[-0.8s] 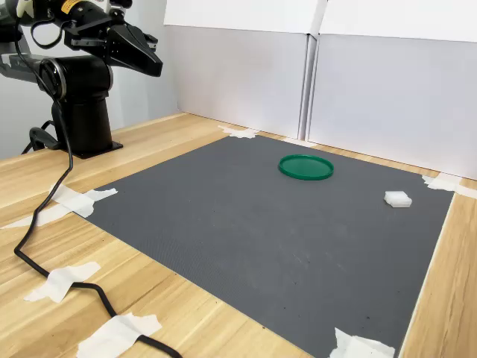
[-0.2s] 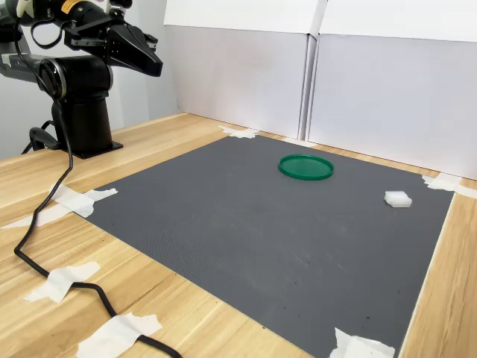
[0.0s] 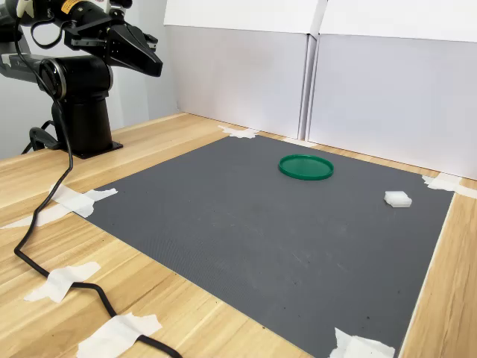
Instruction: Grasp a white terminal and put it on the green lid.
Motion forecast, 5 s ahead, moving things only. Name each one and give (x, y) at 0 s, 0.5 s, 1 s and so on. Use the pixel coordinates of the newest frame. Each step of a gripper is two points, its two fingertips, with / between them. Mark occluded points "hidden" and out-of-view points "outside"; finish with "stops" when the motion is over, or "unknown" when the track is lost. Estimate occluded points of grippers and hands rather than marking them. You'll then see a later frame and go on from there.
gripper: (159, 72)/(159, 72) (164, 66)/(164, 66) (190, 65)/(190, 65) (221, 68)/(221, 68) (239, 64)/(243, 68) (305, 56)/(324, 65) (365, 90)/(398, 100) (381, 144)/(416, 163) (383, 163)/(419, 182) (379, 181)/(413, 204) (383, 188)/(411, 207)

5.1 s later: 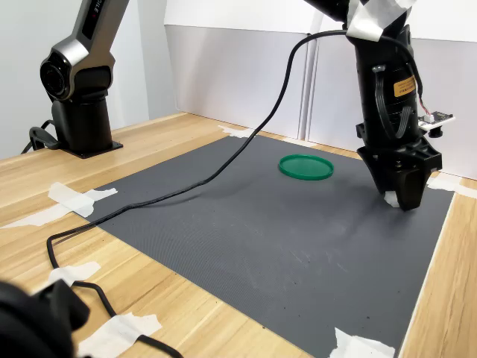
white terminal block: (398, 199) (377, 168) (357, 137) (336, 106) (315, 124) (302, 141) (303, 151) (302, 155) (300, 159) stops
gripper: (385, 189)/(409, 207) (391, 193)/(403, 203) (384, 147)/(396, 155) (331, 105)/(342, 111) (298, 130)/(308, 136) (295, 139)/(306, 145) (297, 149)/(308, 156) (295, 143)/(314, 154) (317, 51)/(320, 51) outside (183, 8)/(183, 8)

